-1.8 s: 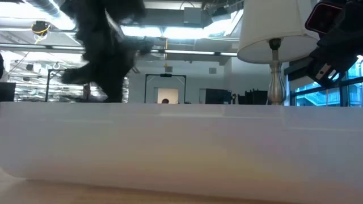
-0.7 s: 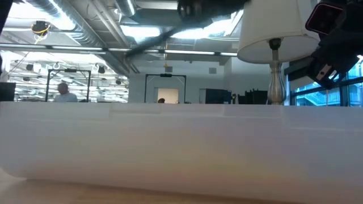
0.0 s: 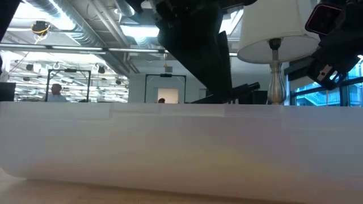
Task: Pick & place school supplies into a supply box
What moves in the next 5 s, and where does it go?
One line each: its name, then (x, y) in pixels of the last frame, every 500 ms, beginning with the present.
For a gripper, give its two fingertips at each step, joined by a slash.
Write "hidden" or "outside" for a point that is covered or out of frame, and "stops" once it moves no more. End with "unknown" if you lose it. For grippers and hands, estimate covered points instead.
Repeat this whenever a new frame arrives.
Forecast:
translucent plastic supply box: (187, 148) (192, 148) (197, 147) stops
robot's left gripper: (228, 97)/(227, 96) (228, 112)/(228, 112) (226, 115)/(225, 115) (221, 110)/(220, 109) (167, 40)/(168, 37) (166, 22)/(170, 16) (143, 43)/(153, 39) (86, 97)/(100, 102) (84, 121)/(99, 124) (83, 125)/(97, 128) (79, 133)/(94, 135)
robot's right gripper: (320, 45)/(313, 56) (320, 45)/(313, 56) (320, 45)/(313, 56) (320, 45)/(313, 56) (319, 45)/(313, 56) (318, 46)/(311, 56) (314, 47)/(308, 57) stops

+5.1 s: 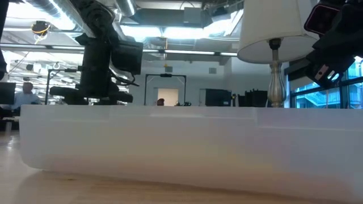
slim dark pen: hidden hidden hidden hidden hidden hidden (192, 19) (189, 15) (203, 52) (207, 104) (211, 103)
robot's left gripper: (79, 133)/(94, 135) (78, 134)/(93, 136) (78, 134)/(89, 136) (78, 134)/(86, 136) (83, 134)/(85, 135) (109, 117)/(111, 117) (162, 43)/(163, 39) (166, 9)/(165, 3) (147, 83)/(144, 81) (156, 111)/(153, 111) (160, 110)/(157, 110)
robot's right gripper: (313, 48)/(307, 58) (313, 48)/(307, 58) (313, 48)/(307, 58) (313, 48)/(307, 58) (313, 48)/(307, 58) (313, 48)/(307, 58) (313, 47)/(307, 58) (314, 49)/(308, 59) (321, 49)/(314, 60) stops

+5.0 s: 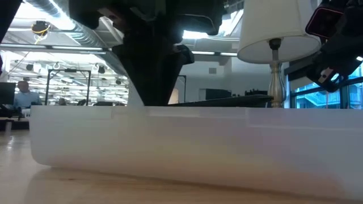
slim dark pen: (211, 103) (213, 111) hidden hidden hidden hidden hidden hidden hidden hidden hidden
robot's left gripper: (160, 110)/(157, 110) (163, 117)/(160, 118) (156, 135)/(153, 136) (154, 136)/(147, 137) (146, 114)/(137, 113) (167, 27)/(163, 21) outside (144, 15)/(144, 6) (138, 43)/(139, 35) stops
robot's right gripper: (321, 51)/(315, 62) (321, 51)/(315, 62) (321, 52)/(315, 62) (321, 52)/(315, 62) (321, 52)/(315, 62) (319, 45)/(313, 56) (317, 39)/(311, 50) (297, 43)/(290, 59) (265, 35)/(265, 57) (230, 83)/(238, 92) (216, 114)/(224, 117)

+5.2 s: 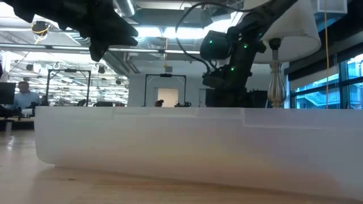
robot's left gripper: (138, 43)/(139, 35) (138, 43)/(139, 35) (138, 43)/(139, 36) (138, 43)/(139, 36) (138, 44)/(139, 36) (138, 44)/(139, 36) (138, 44)/(139, 36) (144, 39)/(144, 32) (197, 27)/(197, 21) (198, 31)/(198, 25) (192, 39)/(193, 35)
robot's right gripper: (216, 125)/(225, 126) (215, 133)/(223, 133) (213, 133)/(222, 134) (217, 140)/(223, 140) (221, 141)/(223, 141) (221, 138)/(222, 138) (222, 132)/(222, 132) (221, 131)/(221, 131) (221, 131)/(221, 131) (220, 132)/(220, 132) (213, 115)/(213, 116)

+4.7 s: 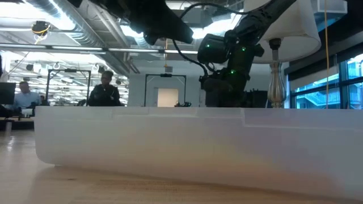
yellow pencil: hidden (250, 98) (242, 75) (232, 75) (223, 76) (214, 84) (210, 118) (212, 130) hidden hidden hidden
robot's left gripper: (193, 39)/(193, 35) (189, 36)/(189, 31) (117, 23)/(116, 15) (105, 16)/(102, 10) (99, 14)/(95, 8) (99, 13)/(95, 7) (100, 14)/(96, 7) (100, 14)/(96, 7) (101, 12)/(97, 5) (103, 12)/(100, 6) (130, 6)/outside
robot's right gripper: (219, 131)/(220, 131) (208, 100)/(208, 100) (190, 67)/(190, 68) outside (131, 19)/(131, 21) (127, 53)/(128, 54) (128, 96)/(129, 97) (127, 105)/(132, 109) (129, 85)/(139, 96) outside/(228, 13) outside/(286, 2)

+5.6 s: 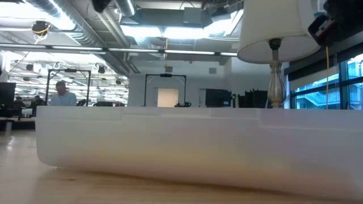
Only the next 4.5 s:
robot's left gripper: outside (164, 68)/(171, 60) (176, 94)/(183, 91) (174, 108)/(182, 105) (176, 108)/(184, 105) (175, 109)/(181, 108) (175, 110)/(181, 109) (173, 114)/(180, 113) (173, 122)/(179, 122) (169, 127)/(175, 127)
robot's right gripper: outside outside outside outside outside stops

